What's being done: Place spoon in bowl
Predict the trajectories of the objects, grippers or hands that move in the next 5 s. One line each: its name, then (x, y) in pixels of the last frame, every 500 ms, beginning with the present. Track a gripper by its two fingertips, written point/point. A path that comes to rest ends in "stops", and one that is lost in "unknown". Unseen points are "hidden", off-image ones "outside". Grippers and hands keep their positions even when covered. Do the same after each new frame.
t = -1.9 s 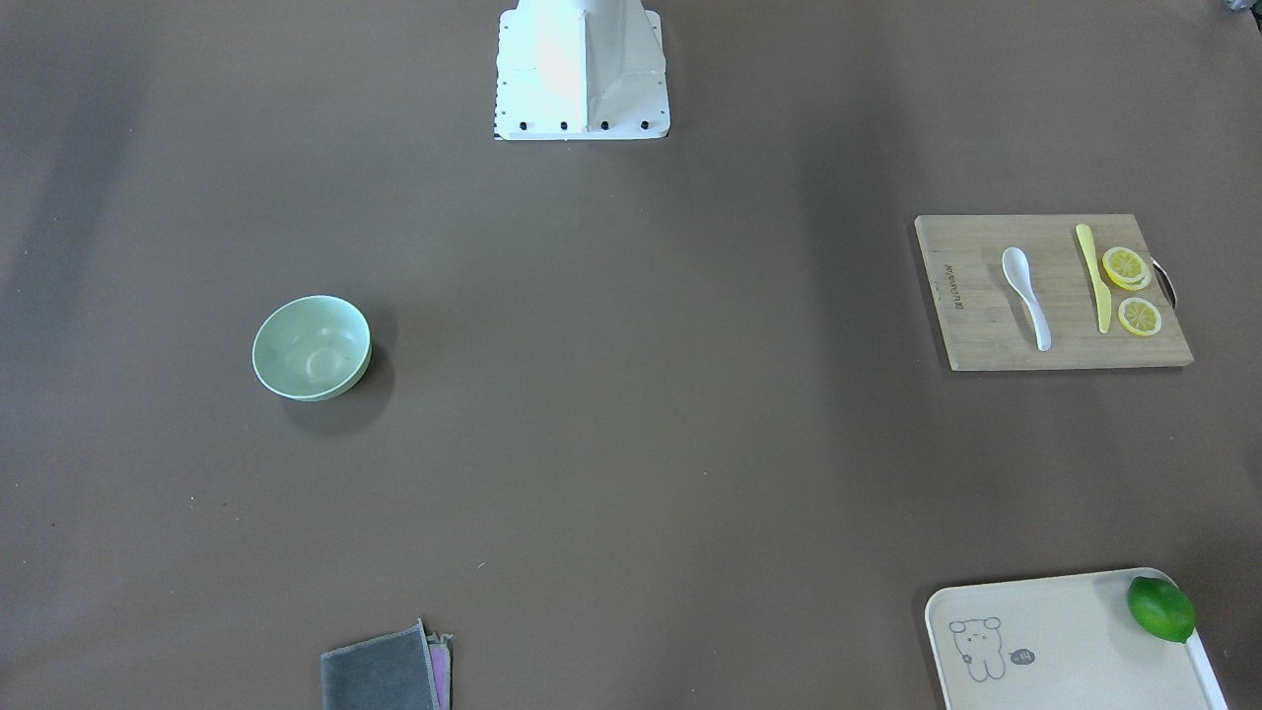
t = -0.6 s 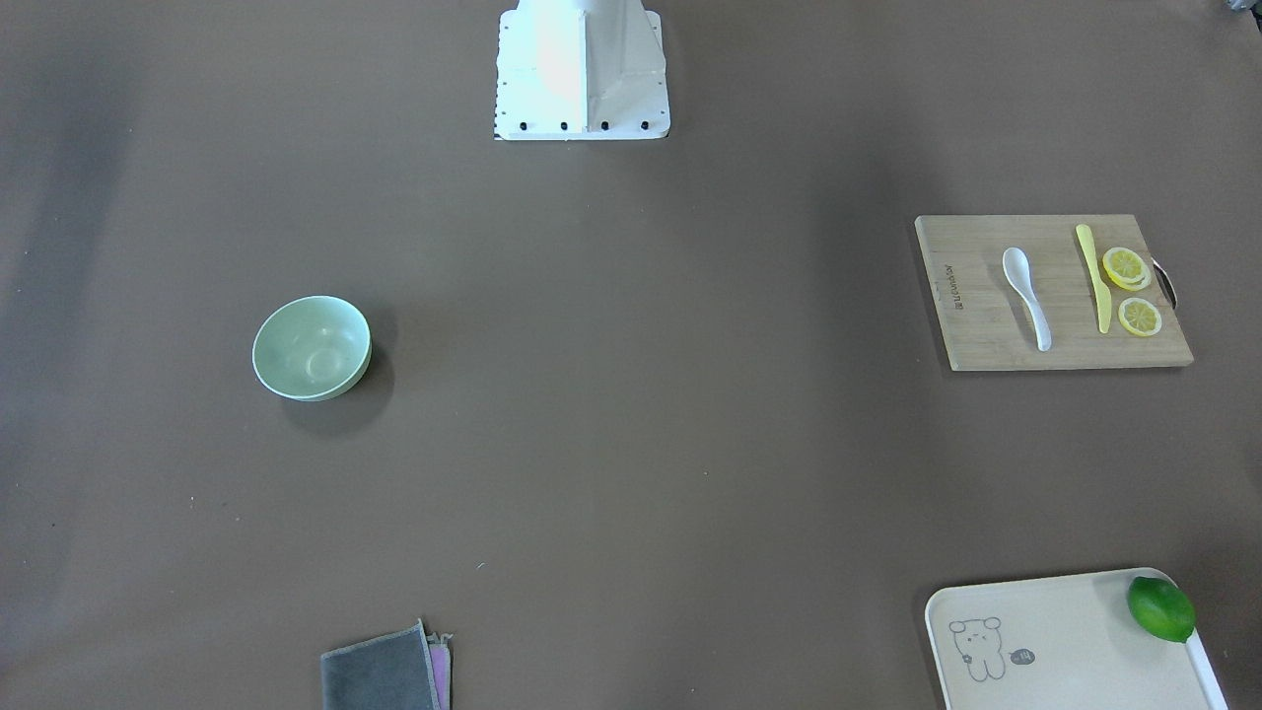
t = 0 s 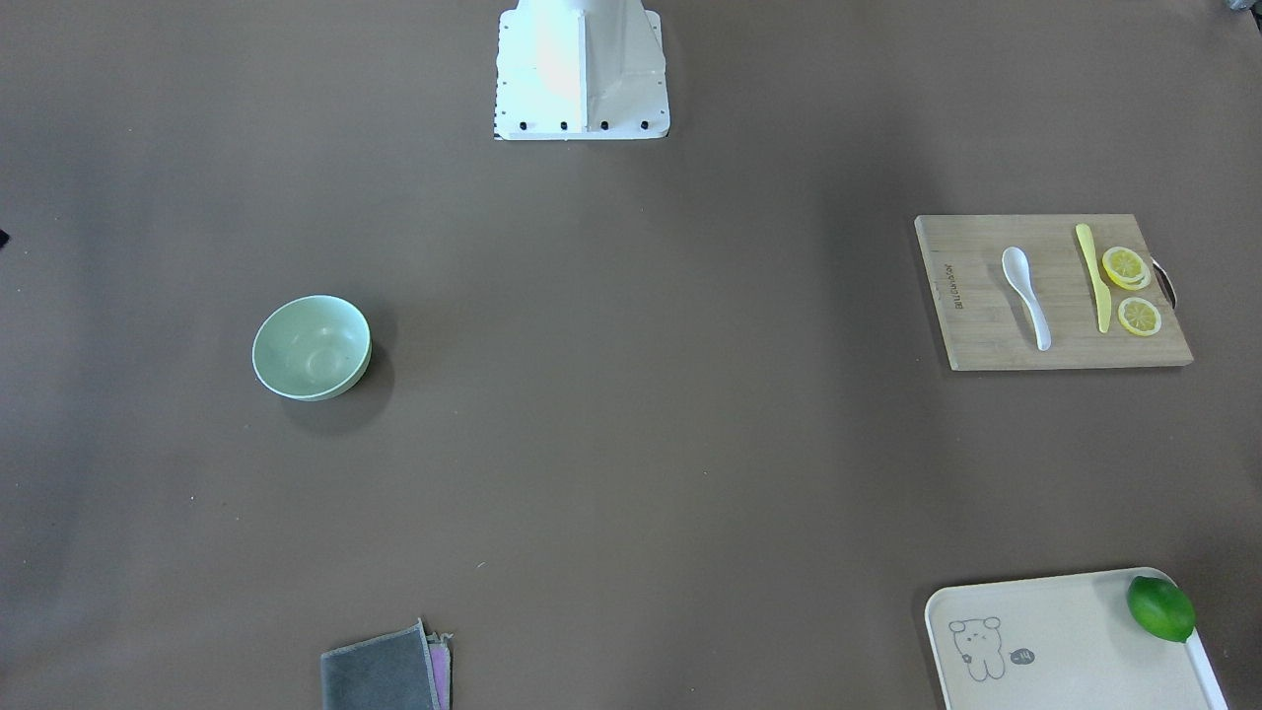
light green bowl: (312, 349) (312, 349) (315, 350) (386, 336) (525, 306) (599, 297) (617, 304) stops
robot's left gripper: outside outside outside outside outside outside outside (1250, 224)/(1186, 216) (1136, 257)/(1073, 264) (1109, 285)/(1056, 293) (1089, 297)/(1053, 303)
robot's right gripper: outside (250, 318)/(189, 314) (309, 331)/(262, 327) (342, 333)/(339, 333) (492, 303)/(489, 302) (579, 299)/(575, 297) (588, 301)/(535, 291) (396, 282)/(314, 279) (64, 266)/outside outside outside

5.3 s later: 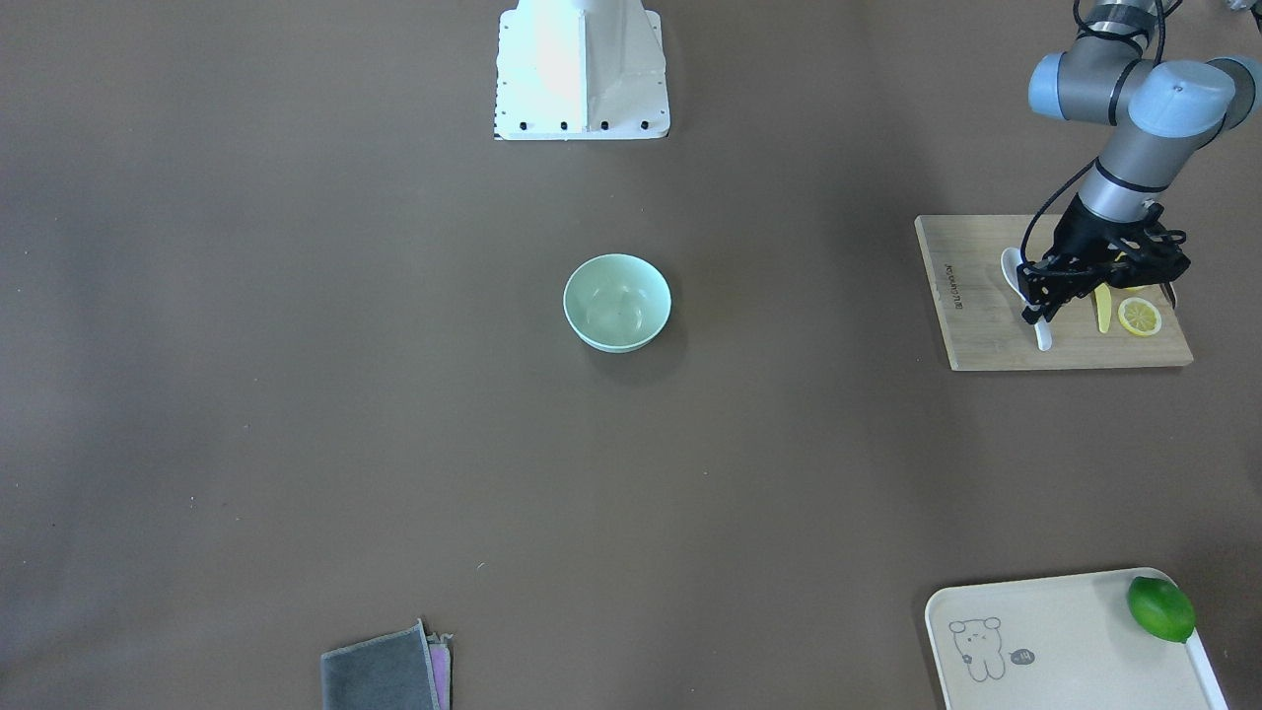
white spoon: (1025, 296) (917, 312) (810, 327) (717, 331) (640, 321) (628, 325) stops
robot's left gripper: (1079, 301)/(1061, 303) (1050, 308)/(1038, 309) (900, 355)/(889, 357) (693, 338)/(682, 341) (648, 315)/(636, 319) (671, 291)/(609, 302) (789, 268)/(718, 273) (1081, 255)/(996, 251) outside/(1236, 197) outside outside

